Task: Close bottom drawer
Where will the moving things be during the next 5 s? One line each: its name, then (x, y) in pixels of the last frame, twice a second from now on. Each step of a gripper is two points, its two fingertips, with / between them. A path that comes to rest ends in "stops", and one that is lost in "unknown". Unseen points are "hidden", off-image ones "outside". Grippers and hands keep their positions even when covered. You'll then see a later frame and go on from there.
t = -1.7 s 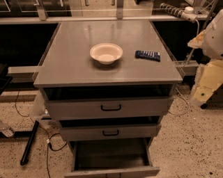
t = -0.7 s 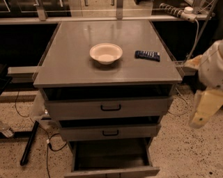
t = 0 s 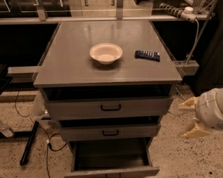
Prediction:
robot gripper with yellow fingers: (178, 107)/(180, 136) (174, 120)/(175, 131) (172, 124)/(174, 130) (169, 128)/(170, 133) (159, 141)/(161, 146) (154, 151)/(155, 156) (152, 154)/(153, 159) (152, 155)/(153, 160) (152, 158)/(153, 162) (152, 161)/(153, 165) (149, 165)/(150, 169)

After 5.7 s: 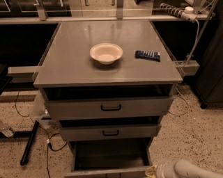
grey drawer with black handle: (112, 160) (112, 160) (112, 160) (112, 160) (112, 160) (112, 160) (111, 155) (111, 149) (111, 145) (111, 142) (110, 141)
robot gripper with yellow fingers: (145, 171)/(146, 175) (143, 172)/(144, 175) (142, 172)/(143, 175) (142, 173)/(143, 176) (143, 173)/(143, 177) (143, 173)/(144, 177) (146, 167)/(145, 177) (146, 161)/(144, 175) (140, 160)/(140, 167) (136, 154)/(136, 156) (134, 149)/(135, 152)

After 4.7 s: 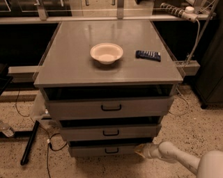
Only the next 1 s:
robot gripper with yellow fingers: (134, 148)/(135, 151) (135, 148)/(134, 154) (136, 146)/(133, 160)

